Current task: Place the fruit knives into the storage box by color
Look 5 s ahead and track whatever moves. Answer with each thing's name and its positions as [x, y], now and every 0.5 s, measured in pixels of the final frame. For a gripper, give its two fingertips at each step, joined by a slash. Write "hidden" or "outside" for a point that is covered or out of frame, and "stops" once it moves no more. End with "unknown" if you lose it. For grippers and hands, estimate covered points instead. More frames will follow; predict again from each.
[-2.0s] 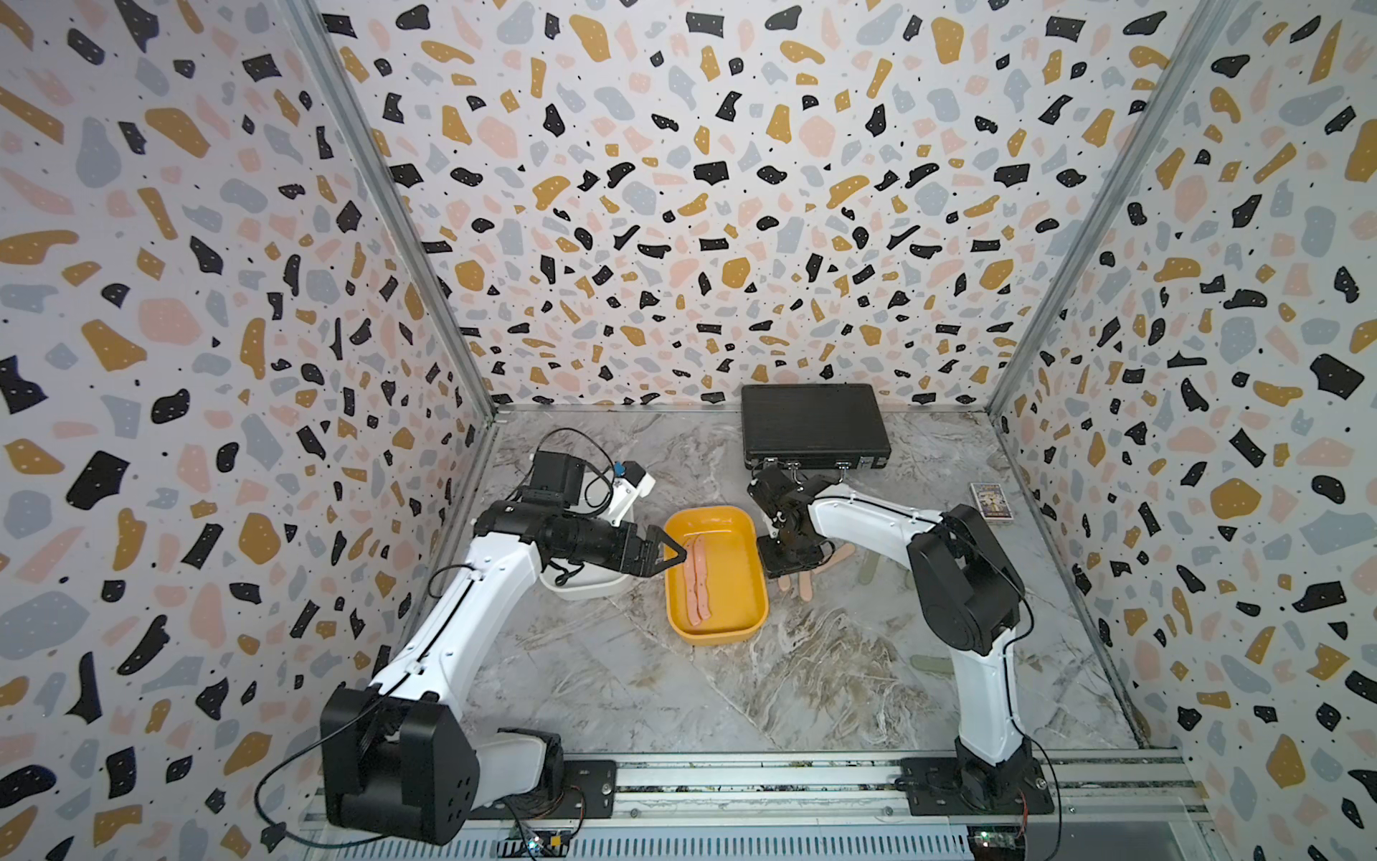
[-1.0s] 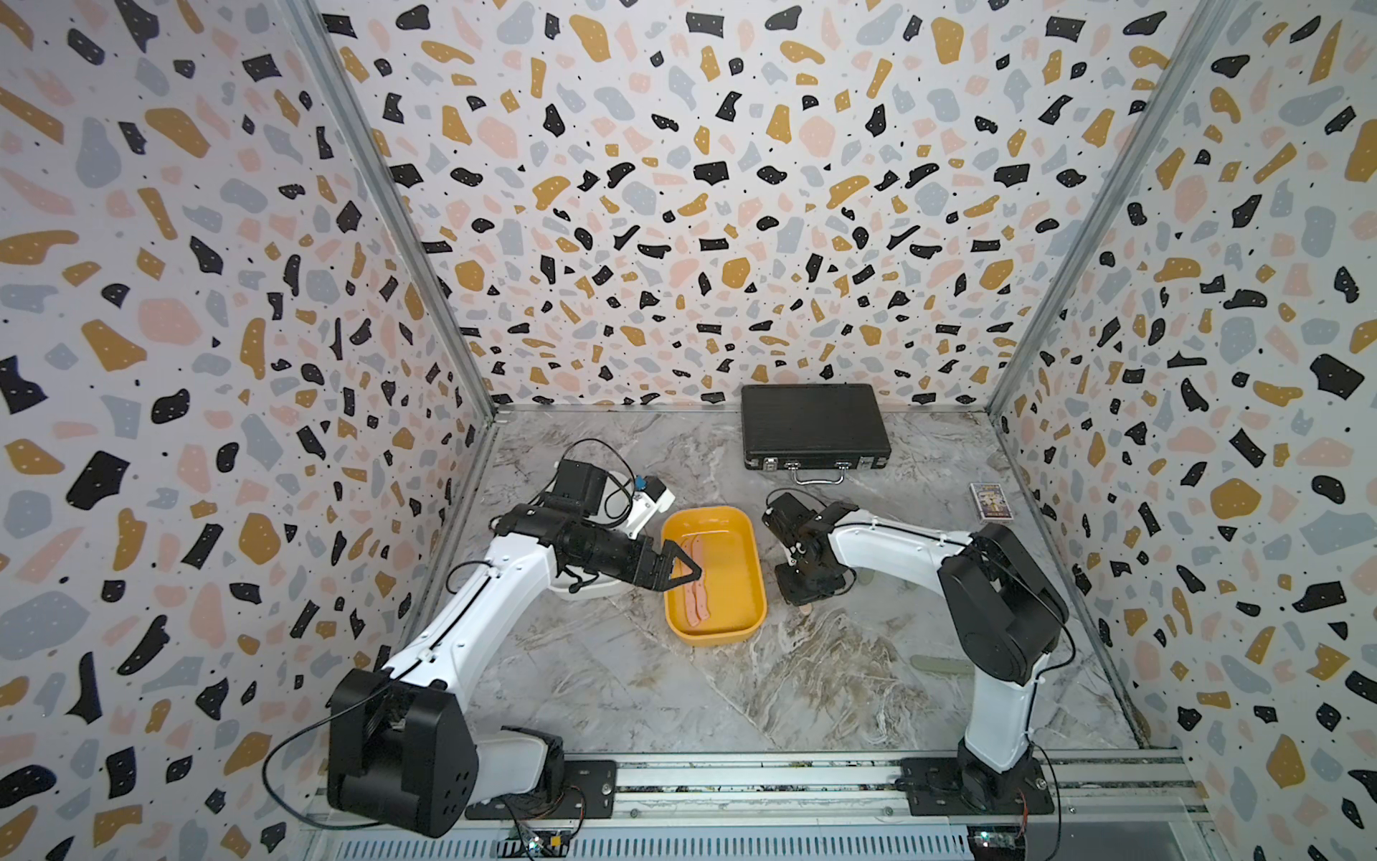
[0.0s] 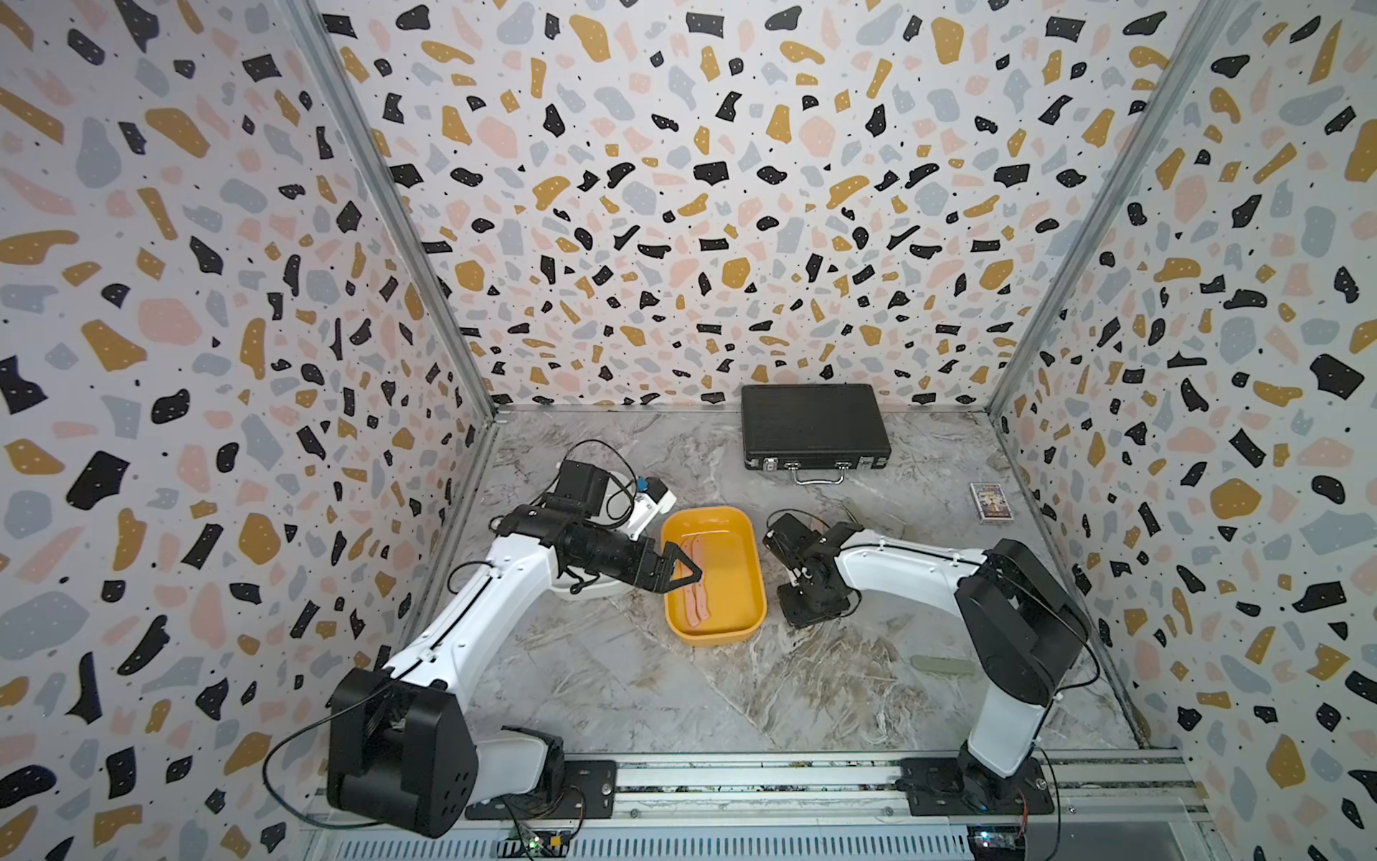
left gripper: [701, 579]/[701, 573] [701, 579]/[701, 573] [690, 568]/[690, 563] [678, 557]/[678, 553] [669, 550]/[669, 545] [665, 549]/[665, 542] [665, 549]/[665, 542] [669, 550]/[669, 543] [681, 552]/[681, 545] [694, 554]/[694, 548] [701, 556]/[701, 549]
right gripper: [790, 624]/[798, 626] [790, 624]/[798, 626] [779, 596]/[787, 599] [768, 568]/[777, 572] [745, 556]/[754, 560] [717, 567]/[726, 570] [712, 568]/[723, 571] [722, 563]/[737, 567] [752, 574]/[767, 578] [782, 585]/[797, 588] [800, 591]/[815, 594]

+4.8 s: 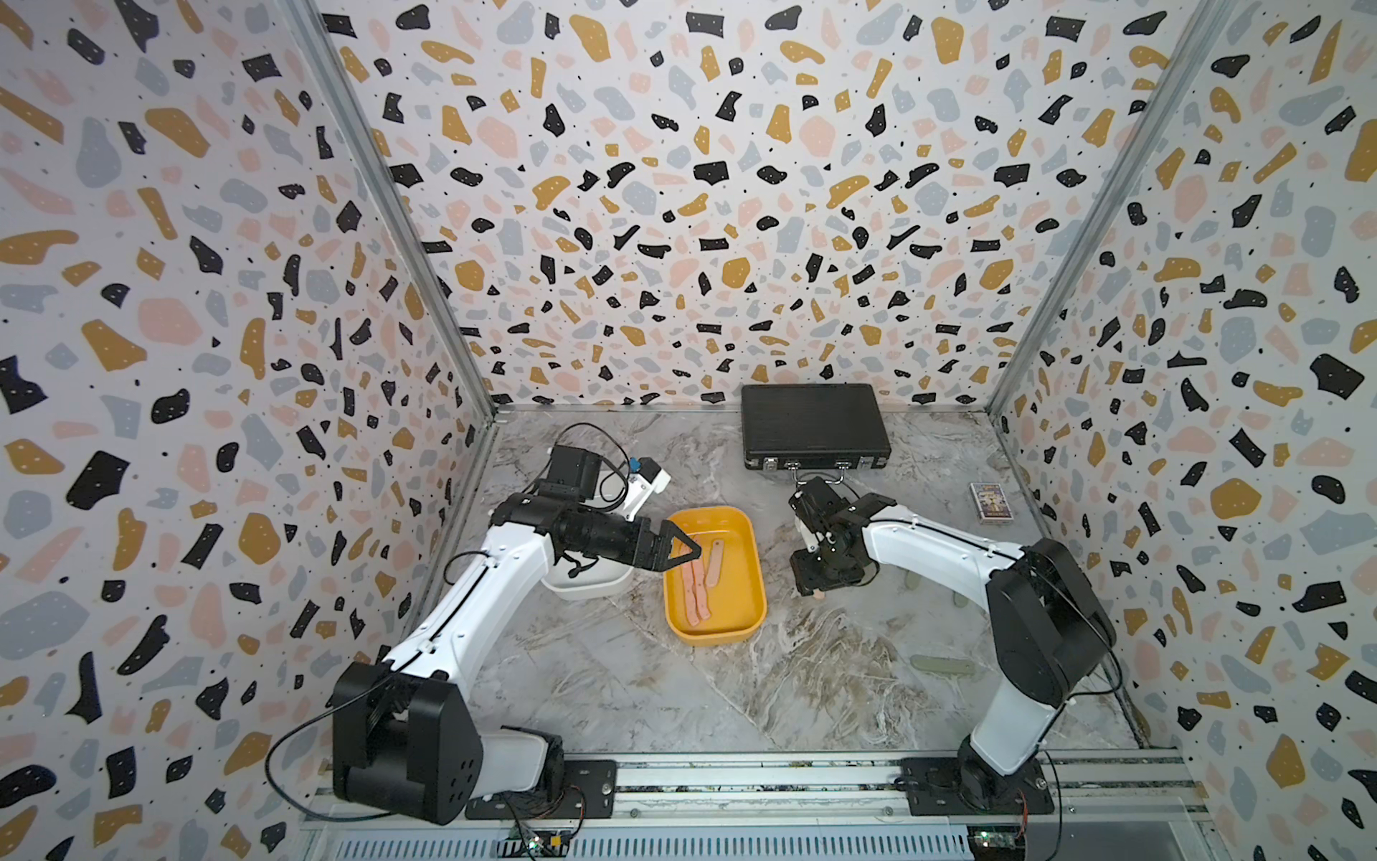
left gripper: [701, 555]/[701, 549] [701, 556]/[701, 550] [701, 557]/[701, 551] [701, 557]/[701, 551] [701, 559]/[701, 553] [701, 560]/[701, 553] [701, 560]/[701, 553] [696, 556]/[696, 549] [683, 548]/[683, 541] [662, 534]/[662, 527] [661, 534]/[661, 527]
right gripper: [800, 592]/[815, 594] [799, 590]/[814, 593] [798, 588]/[813, 592] [783, 592]/[798, 596] [783, 600]/[795, 604] [784, 604]/[794, 608] [785, 605]/[794, 609] [785, 598]/[794, 603] [780, 582]/[789, 586] [753, 552]/[761, 556] [723, 565]/[732, 567]

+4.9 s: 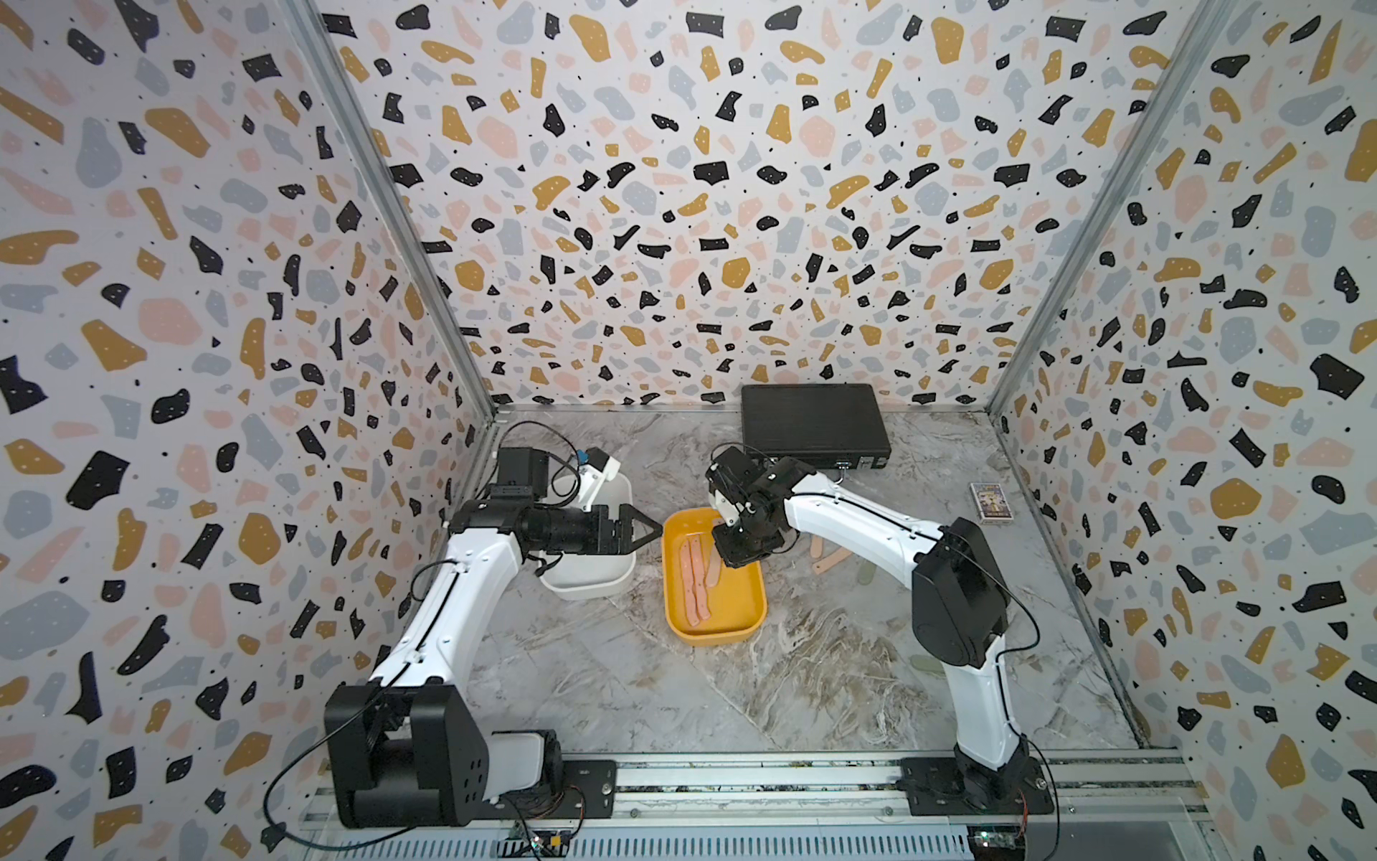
left gripper: [661, 534]/[661, 527] [661, 534]/[661, 527] [661, 534]/[661, 527] [672, 537]/[672, 530] [692, 544]/[692, 538] [700, 554]/[700, 548] stops
right gripper: [725, 564]/[734, 566] [721, 573]/[729, 575] [718, 573]/[732, 575] [740, 566]/[756, 568] [780, 560]/[795, 562] [796, 552]/[812, 554] [803, 542]/[820, 542] [800, 546]/[818, 548] [794, 554]/[809, 556] [787, 568]/[801, 571] [786, 580]/[798, 585]

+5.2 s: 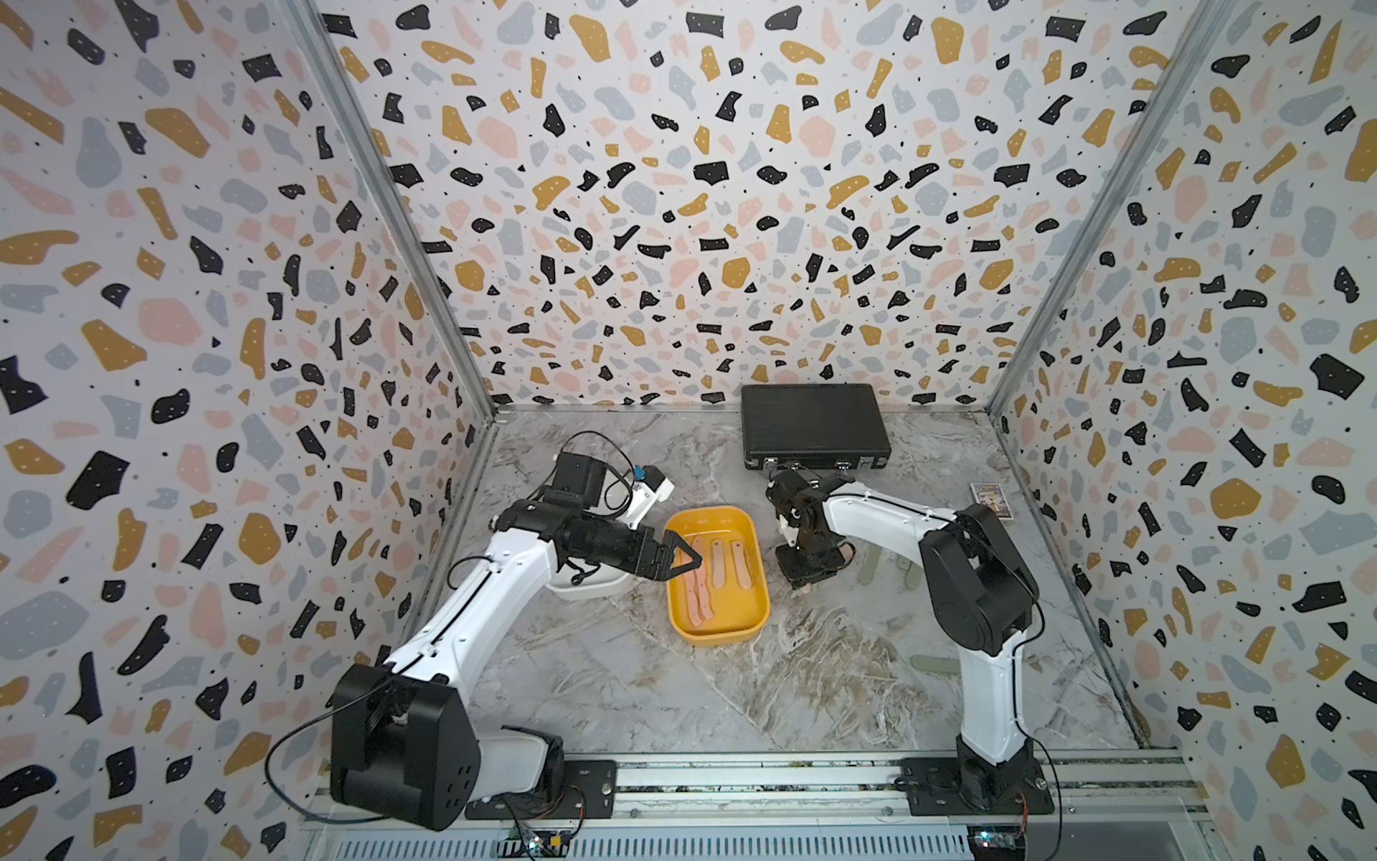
left gripper: [701, 562]/[701, 555] [701, 562]/[701, 555] [701, 562]/[701, 555] [701, 562]/[701, 555] [700, 560]/[700, 553] [679, 547]/[679, 540] [665, 536]/[665, 530] [665, 536]/[665, 530] [665, 536]/[665, 530] [667, 536]/[667, 530] [693, 554]/[693, 547]
right gripper: [788, 583]/[798, 588] [792, 588]/[800, 590] [790, 586]/[799, 589] [790, 585]/[798, 588] [788, 580]/[796, 582] [774, 549]/[783, 551] [741, 549]/[750, 551] [718, 570]/[726, 572] [711, 569]/[727, 571] [732, 561]/[750, 563] [789, 561]/[806, 562]

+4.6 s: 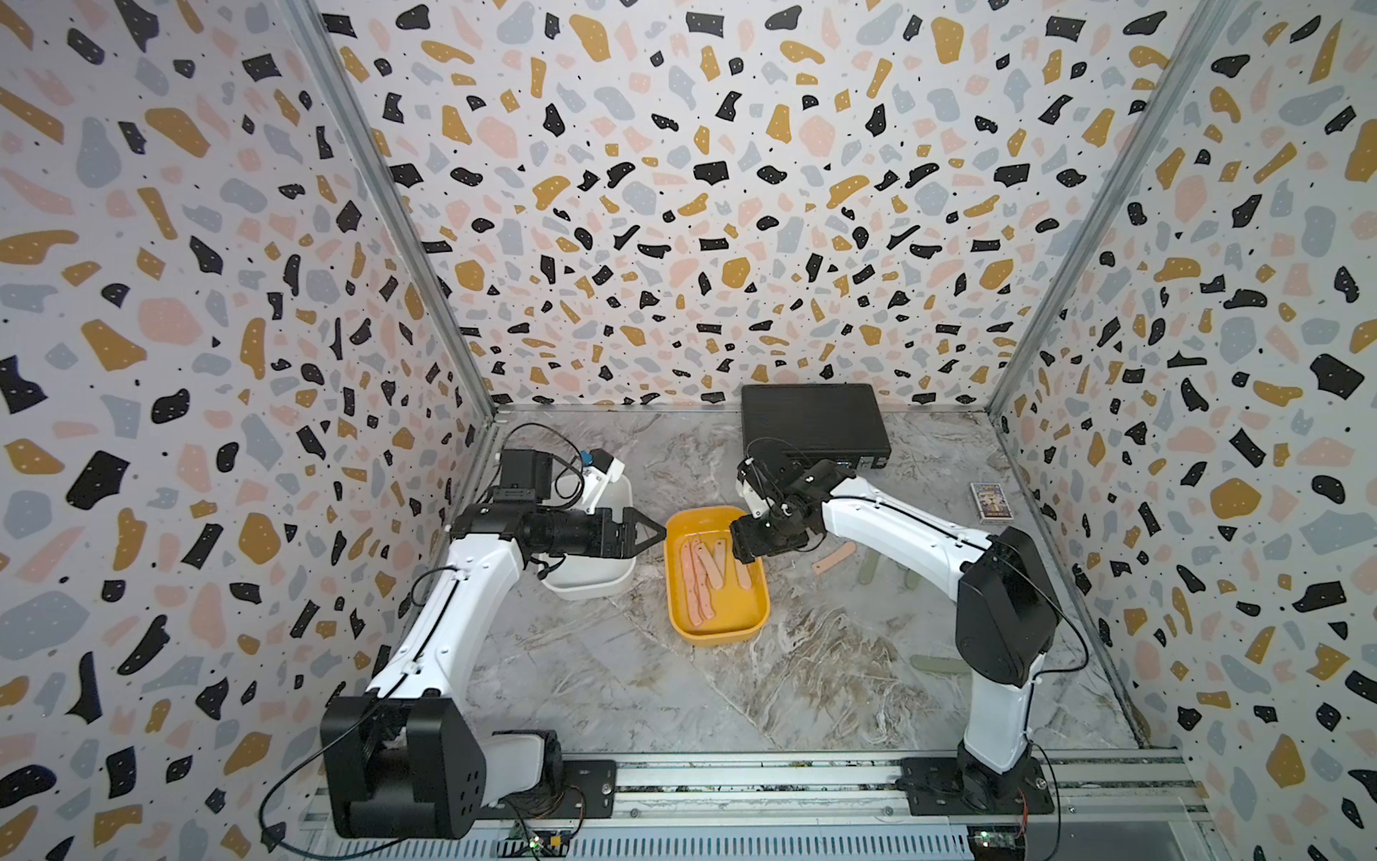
left gripper: [667, 536]/[667, 530] [698, 556]/[698, 550] stops
right gripper: [736, 560]/[753, 562] [797, 561]/[814, 562] [826, 555]/[843, 555] [828, 554]/[845, 554] [824, 555]/[842, 557] [815, 554]/[832, 554] [809, 557]/[826, 560] [800, 566]/[815, 566] [796, 564]/[811, 562] stops

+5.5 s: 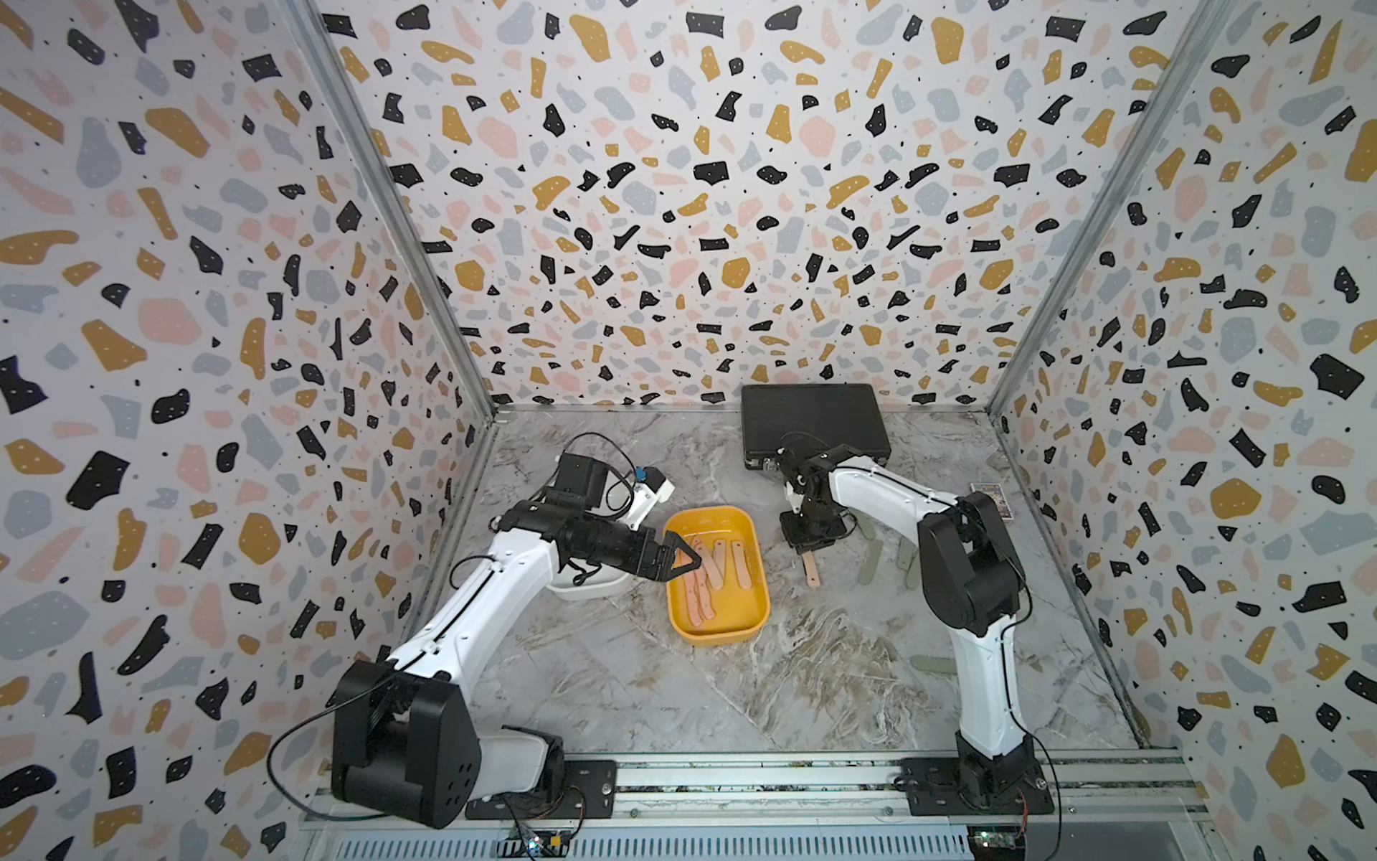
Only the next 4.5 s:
pink fruit knife: [809, 564] [777, 544] [744, 554] [735, 561] stops
left gripper: [701, 564]/[701, 557] [678, 548]/[678, 542] [669, 542]/[669, 536] [669, 542]/[669, 536] [669, 542]/[669, 536] [665, 541]/[665, 535] [645, 536]/[645, 529] [595, 528]/[595, 519] [571, 539]/[571, 527] [557, 540]/[557, 525]
right gripper: [796, 551]/[809, 549] [765, 531]/[778, 529] [731, 541]/[744, 539] [723, 551]/[736, 549] [714, 557]/[734, 555] [720, 550]/[738, 549] [740, 550]/[757, 551] [749, 558]/[766, 560] [748, 569]/[766, 569] [747, 573]/[764, 573]

